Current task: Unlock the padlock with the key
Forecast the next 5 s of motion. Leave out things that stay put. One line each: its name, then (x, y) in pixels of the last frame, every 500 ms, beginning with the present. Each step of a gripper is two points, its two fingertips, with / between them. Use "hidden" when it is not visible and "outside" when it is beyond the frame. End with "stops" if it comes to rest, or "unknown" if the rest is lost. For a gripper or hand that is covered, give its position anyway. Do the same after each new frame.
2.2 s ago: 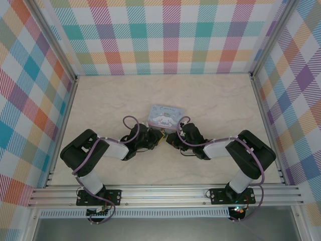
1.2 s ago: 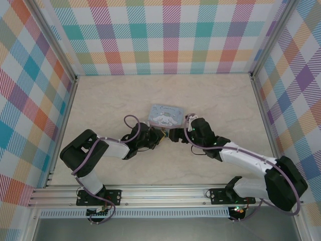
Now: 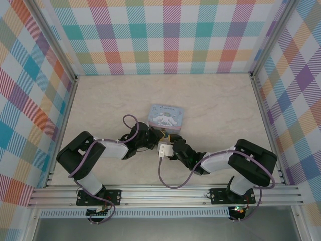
robot's left gripper: (163, 135)/(164, 135) (163, 135)/(164, 135) (163, 135)/(163, 134) (162, 133)/(163, 132) (162, 133)/(162, 133) (161, 135)/(163, 132) (142, 127)/(150, 119) (133, 114)/(145, 106) (143, 112)/(153, 107) (149, 113)/(155, 110) (142, 119)/(148, 116)
robot's right gripper: (167, 145)/(169, 136) (167, 140)/(169, 136) (168, 138)/(168, 137) (167, 135)/(167, 135) (166, 136)/(166, 136) (165, 137)/(165, 137) (165, 137)/(165, 137) (165, 137)/(165, 137) (165, 138)/(166, 138) (167, 138)/(167, 138) (170, 136)/(170, 136)

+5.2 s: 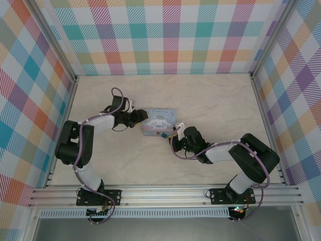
light blue cartoon tin box: (159, 123) (156, 125) (156, 127) (157, 128) (155, 128) (153, 127) (151, 125) stops
robot's left gripper: (141, 122)/(147, 118) (138, 127)/(144, 122) (140, 133)/(144, 126) (140, 134)/(145, 127) (139, 135)/(144, 127) stops
robot's right gripper: (169, 138)/(169, 138) (167, 140)/(167, 140) (168, 140)/(168, 140) (167, 139)/(173, 136) (165, 135)/(174, 131) (157, 120)/(165, 117) (153, 117)/(162, 113) (163, 130)/(174, 121) (163, 141)/(171, 131) (160, 140)/(168, 130) (160, 138)/(167, 129)

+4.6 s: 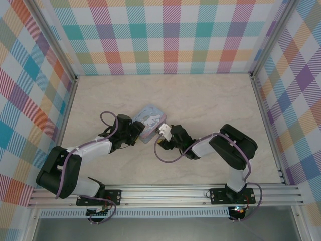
small teal padlock: (161, 132) (161, 132) (161, 131) (160, 129) (161, 128) (163, 127) (162, 130) (162, 131) (163, 129) (166, 127) (172, 127)
robot's left gripper: (138, 136)/(144, 128) (138, 136)/(144, 128) (139, 136)/(144, 128) (139, 136)/(144, 128) (139, 136)/(145, 128) (139, 136)/(145, 127) (140, 136)/(146, 127) (142, 136)/(147, 127) (142, 135)/(148, 126) (142, 135)/(148, 126) (140, 133)/(150, 122)
robot's right gripper: (160, 139)/(168, 130) (160, 137)/(166, 129) (161, 134)/(165, 129) (162, 131)/(163, 130) (163, 134)/(163, 134) (161, 135)/(161, 134) (160, 134)/(161, 134) (163, 132)/(164, 132) (163, 130)/(163, 130) (166, 125)/(166, 125) (172, 125)/(172, 125)

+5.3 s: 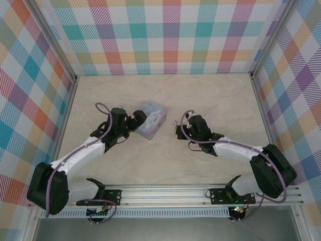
small teal padlock: (176, 128) (181, 140) (184, 149) (186, 150) (189, 151) stops
small metal key: (176, 134) (180, 146) (183, 155) (185, 155) stops
robot's left gripper: (133, 127)/(144, 116) (113, 125)/(127, 116) (112, 127)/(127, 118) (111, 128)/(126, 119) (105, 125)/(122, 117) (90, 121)/(109, 112) (85, 122)/(104, 113) (84, 122)/(102, 112) (84, 123)/(103, 114) (93, 119)/(113, 117) (100, 120)/(118, 119)
robot's right gripper: (177, 129)/(178, 129) (185, 145)/(185, 145) (183, 150)/(184, 150) (182, 149)/(187, 150) (185, 133)/(199, 133) (202, 124)/(221, 125) (212, 122)/(231, 123) (208, 119)/(226, 117) (215, 112)/(232, 113) stops

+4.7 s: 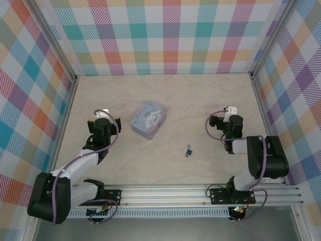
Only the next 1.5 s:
robot's left gripper: (95, 120)/(114, 118) (103, 120)/(120, 120) stops

